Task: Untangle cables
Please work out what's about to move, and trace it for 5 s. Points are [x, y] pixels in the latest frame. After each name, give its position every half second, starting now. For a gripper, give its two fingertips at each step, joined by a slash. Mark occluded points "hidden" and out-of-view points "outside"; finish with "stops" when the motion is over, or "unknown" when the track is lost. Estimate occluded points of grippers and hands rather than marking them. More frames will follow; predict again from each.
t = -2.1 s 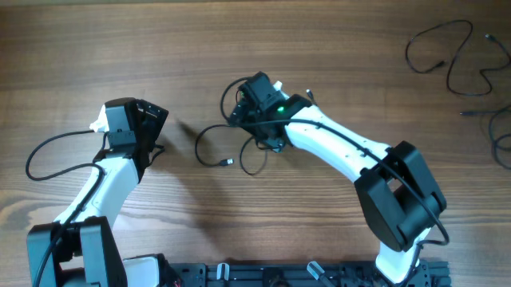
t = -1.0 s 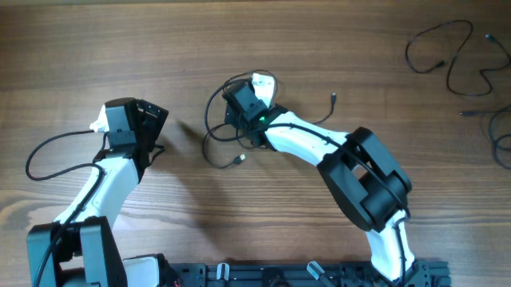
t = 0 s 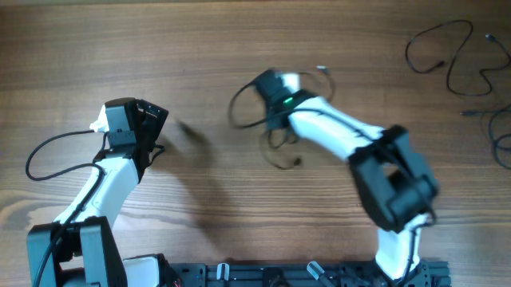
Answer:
black cable with crossed loops: [295, 116] [350, 121] [375, 118] [378, 112] stops
wavy black cable: [459, 57] [459, 57] [459, 57] [459, 57] [459, 57] [463, 59] [470, 62] [477, 65] stops
coiled black cable: [497, 133] [497, 133] [497, 133] [497, 133] [497, 133] [497, 133] [497, 133] [497, 133] [497, 133] [497, 136] [503, 151]
robot's right gripper: [288, 114]/[288, 114] [363, 112]/[363, 112] [352, 107]/[378, 84] [381, 65]/[405, 61] [397, 51]/[397, 51] [400, 49]/[400, 49] [443, 61]/[443, 61] [472, 65]/[478, 68] [506, 90]/[507, 91] [502, 111]/[503, 111] outside

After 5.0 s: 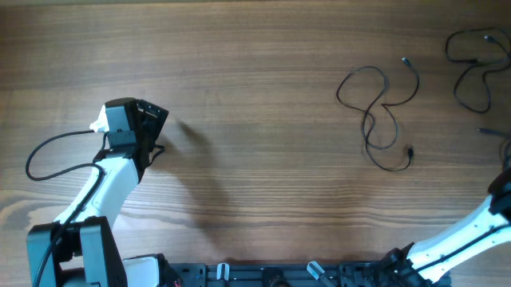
black cable with crossed loops: [378, 112] [378, 112] [379, 112] [384, 114] [392, 116] [400, 119] stops
robot's left gripper: [142, 140]/[157, 109] [142, 140]/[157, 109] [142, 140]/[157, 109] [142, 140]/[157, 109] [142, 140]/[157, 109] [142, 140]/[157, 109] [145, 113]/[164, 86] [168, 120]/[203, 118] [165, 144]/[202, 144] [162, 188]/[199, 191] [163, 226]/[199, 228]
robot's right gripper: outside [407, 75]/[407, 75] [359, 125]/[359, 125] [378, 125]/[378, 125] [386, 121]/[386, 121] [397, 97]/[418, 96] [394, 136]/[447, 134] [407, 154]/[463, 158] [410, 153]/[466, 159] [415, 155]/[473, 162] [414, 158]/[471, 166]

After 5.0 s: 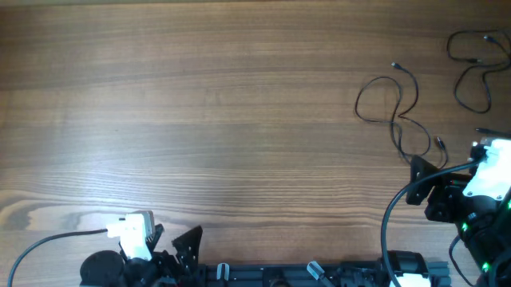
robot's left gripper: [163, 226]/[199, 228] [163, 219]/[200, 223] [147, 190]/[187, 197] [150, 156]/[189, 159] [154, 151]/[191, 154] [156, 152]/[192, 155] [150, 153]/[187, 153] stops
robot's right gripper: [414, 158]/[471, 166] [414, 158]/[471, 166] [418, 158]/[476, 167] [421, 158]/[480, 169] [422, 158]/[480, 169] [421, 160]/[479, 171] [420, 164]/[479, 175] [427, 216]/[488, 227] [456, 189]/outside outside outside

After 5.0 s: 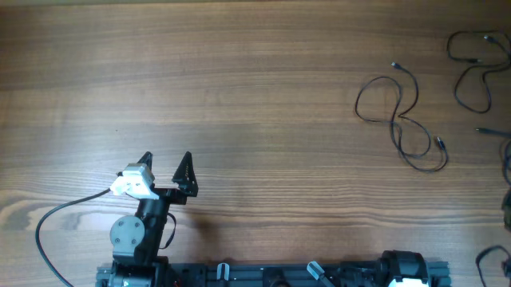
robot's right gripper: outside outside outside outside outside [453, 182]/[495, 184] [443, 167]/[484, 179] [440, 160]/[478, 180] [417, 143]/[452, 161] [406, 142]/[438, 159] [404, 139]/[437, 154]

